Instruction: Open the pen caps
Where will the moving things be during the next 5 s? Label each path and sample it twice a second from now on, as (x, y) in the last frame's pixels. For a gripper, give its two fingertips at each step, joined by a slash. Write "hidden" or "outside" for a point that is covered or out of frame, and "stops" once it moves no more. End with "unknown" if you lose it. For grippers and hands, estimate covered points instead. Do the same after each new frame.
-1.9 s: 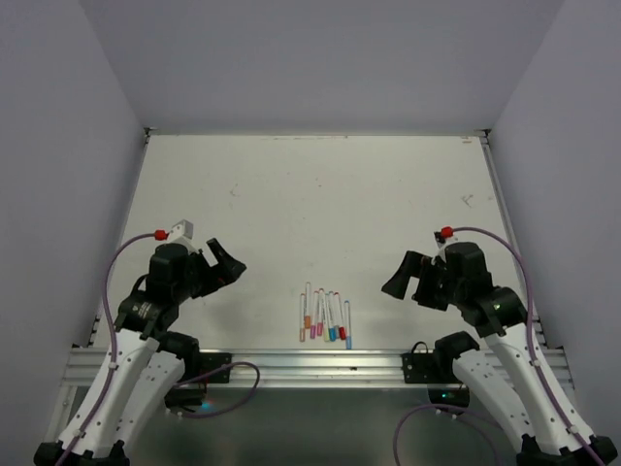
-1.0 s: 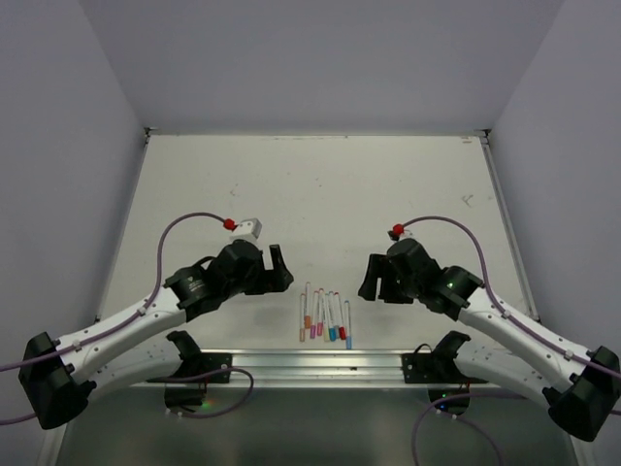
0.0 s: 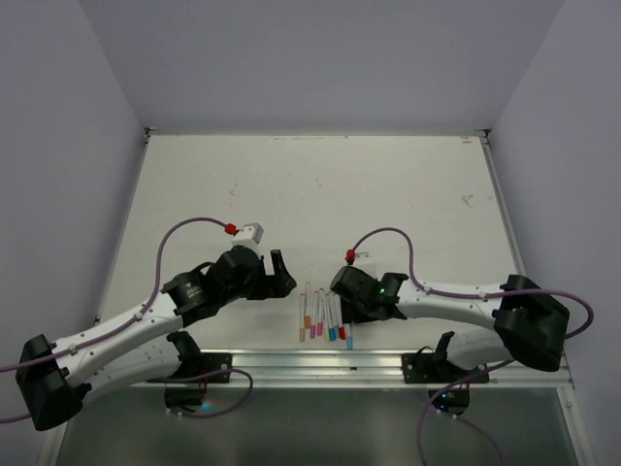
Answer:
white pen with light blue end: (348, 323) (352, 323) (339, 290) (328, 279) (328, 273) (328, 269) (329, 268) (329, 270) (331, 268) (336, 257) (346, 225)
light blue pen cap: (349, 343) (356, 342) (340, 314) (327, 303) (327, 298) (326, 293) (326, 292) (325, 293) (324, 291) (321, 280) (310, 265)
robot's left gripper: (265, 284)/(294, 282) (265, 286)/(294, 285) (305, 289)/(316, 295) (321, 290)/(324, 293) (323, 289)/(327, 293) (325, 291)/(329, 295) (329, 293)/(329, 293) (327, 294)/(328, 295) (328, 296)/(329, 297) (321, 283)/(322, 284) (313, 281)/(315, 282)
robot's right gripper: (345, 316)/(361, 314) (352, 315)/(352, 315) (338, 284)/(338, 284) (327, 271)/(327, 271) (328, 265)/(328, 265) (328, 262)/(328, 262) (328, 262)/(328, 262) (325, 266)/(333, 265) (316, 271)/(317, 270) (328, 249)/(329, 249) (339, 226)/(341, 226)

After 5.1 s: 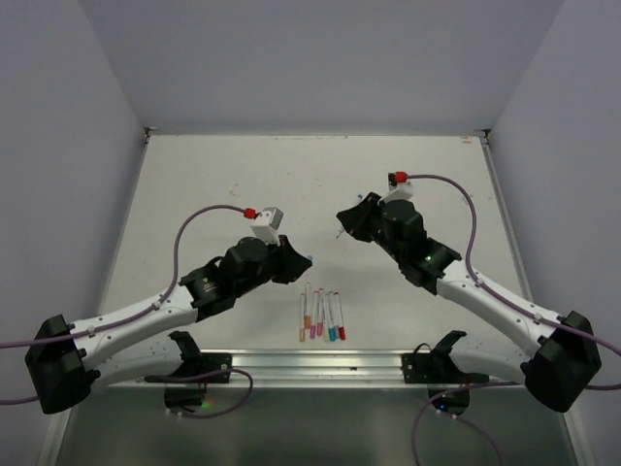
white pen with light blue end: (349, 217) (379, 227) (395, 224) (375, 217) (363, 216) stops
light blue pen cap: (308, 260) hidden hidden hidden hidden hidden hidden hidden (243, 219) stops
robot's left gripper: (307, 261)/(310, 261) (245, 240)/(248, 239) (230, 241)/(232, 240) (239, 224)/(241, 223) (240, 219)/(242, 219) (239, 220)/(246, 217) (231, 230)/(246, 224) (223, 228)/(250, 216) (255, 253)/(279, 247) (254, 271)/(278, 265) (254, 271)/(277, 265)
robot's right gripper: (340, 215)/(342, 215) (381, 233)/(384, 233) (394, 224)/(397, 224) (368, 220)/(371, 220) (361, 219)/(365, 219) (359, 218)/(367, 218) (355, 218)/(371, 218) (355, 229)/(386, 230) (345, 280)/(357, 278) (340, 305)/(350, 302) (338, 310)/(345, 309)

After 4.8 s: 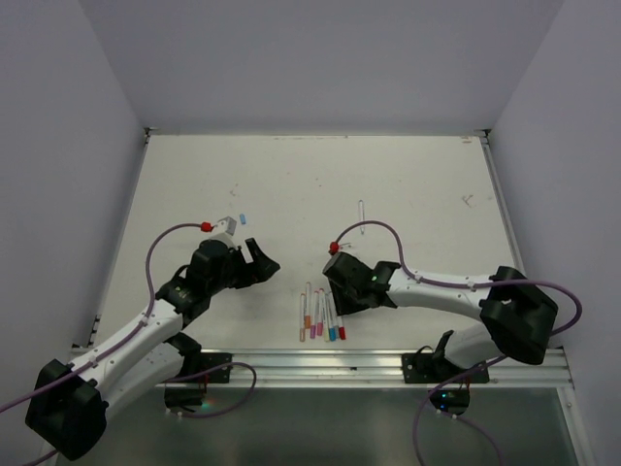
white pen with red end: (340, 315) (343, 314) (343, 301) (325, 258) (319, 256) (319, 257) (320, 254) (321, 252) (324, 252) (330, 241) (366, 205)
red pen cap: (342, 333) (347, 332) (346, 320) (327, 281) (320, 278) (320, 279) (320, 277) (319, 276) (321, 275) (320, 266) (296, 265)
robot's left gripper: (254, 271)/(278, 265) (254, 271)/(277, 265) (279, 269)/(292, 271) (306, 278)/(314, 287) (314, 274)/(320, 281) (322, 276)/(327, 280) (326, 278)/(327, 278) (326, 276)/(326, 277) (327, 277)/(327, 277) (324, 268)/(325, 268) (301, 272)/(301, 272)
robot's right gripper: (337, 309)/(347, 307) (339, 310)/(343, 309) (341, 300)/(342, 299) (323, 252)/(324, 252) (317, 252)/(318, 252) (317, 253)/(319, 253) (319, 250)/(321, 250) (312, 256)/(320, 254) (310, 256)/(312, 256) (318, 242)/(320, 242) (359, 205)/(362, 205)

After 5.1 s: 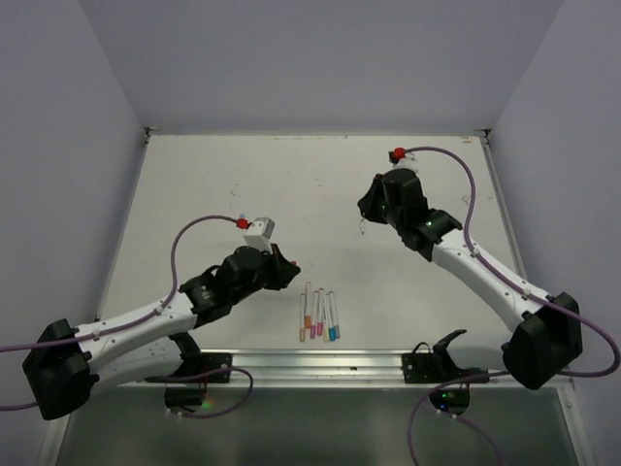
white pen with red end: (371, 200) (382, 213) (380, 213) (377, 215) (375, 214) (373, 215) stops
red pen cap: (293, 265) hidden hidden hidden hidden hidden hidden (248, 221) stops
robot's left gripper: (296, 267)/(297, 267) (267, 228)/(268, 228) (255, 233)/(256, 233) (254, 217)/(254, 217) (249, 220)/(251, 219) (245, 221)/(254, 218) (245, 223)/(257, 219) (255, 211)/(272, 207) (266, 255)/(281, 252) (268, 260)/(282, 258) (268, 261)/(282, 258)
robot's right gripper: (361, 203)/(364, 204) (378, 218)/(381, 218) (378, 217)/(381, 217) (375, 220)/(378, 220) (375, 217)/(378, 217) (372, 219)/(375, 219) (367, 219)/(375, 219) (377, 221)/(390, 222) (350, 295)/(364, 292) (339, 313)/(350, 309) (332, 310)/(342, 307)

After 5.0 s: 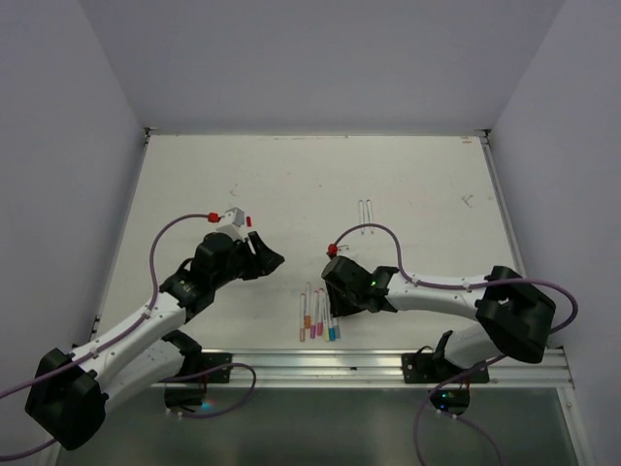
white pen with grey end: (334, 314) (336, 314) (332, 281) (324, 253) (318, 250) (319, 249) (322, 244) (340, 223) (362, 208) (391, 204) (392, 209)
grey pen cap: (337, 332) (340, 331) (335, 302) (325, 276) (319, 272) (318, 272) (321, 267) (318, 264) (312, 255) (300, 233) hidden
robot's left gripper: (268, 261)/(282, 258) (268, 263)/(282, 260) (285, 263)/(296, 264) (306, 270)/(313, 274) (319, 274)/(324, 277) (325, 274)/(327, 274) (328, 269)/(328, 270) (327, 264)/(327, 264) (317, 271)/(318, 271) (302, 240)/(303, 239) (281, 225)/(282, 225)
robot's right gripper: (332, 310)/(342, 308) (331, 307)/(334, 306) (341, 282)/(344, 281) (321, 247)/(323, 246) (317, 243)/(320, 243) (317, 243)/(319, 243) (311, 250)/(317, 249) (317, 243)/(319, 243) (367, 198)/(370, 199) (386, 207)/(389, 208) (391, 211)/(393, 212)

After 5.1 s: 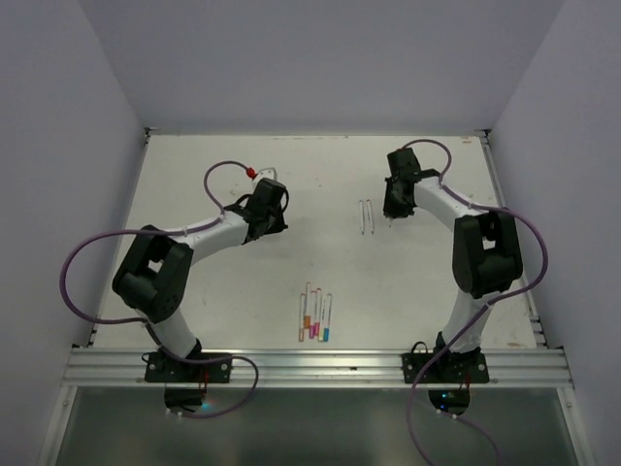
robot's left gripper: (277, 224)/(278, 224) (262, 224)/(263, 224) (257, 222)/(261, 221) (252, 223)/(259, 222) (252, 214)/(263, 211) (255, 222)/(271, 218) (262, 241)/(276, 237) (270, 249)/(284, 245) (278, 242)/(291, 240) (280, 245)/(292, 243) (280, 249)/(292, 248)
robot's right gripper: (389, 216)/(392, 216) (388, 221)/(390, 221) (385, 223)/(388, 223) (383, 222)/(386, 222) (378, 221)/(385, 221) (377, 218)/(400, 219) (356, 268)/(381, 266) (336, 294)/(351, 292) (330, 300)/(340, 299) (323, 310)/(333, 309) (330, 312)/(340, 312)

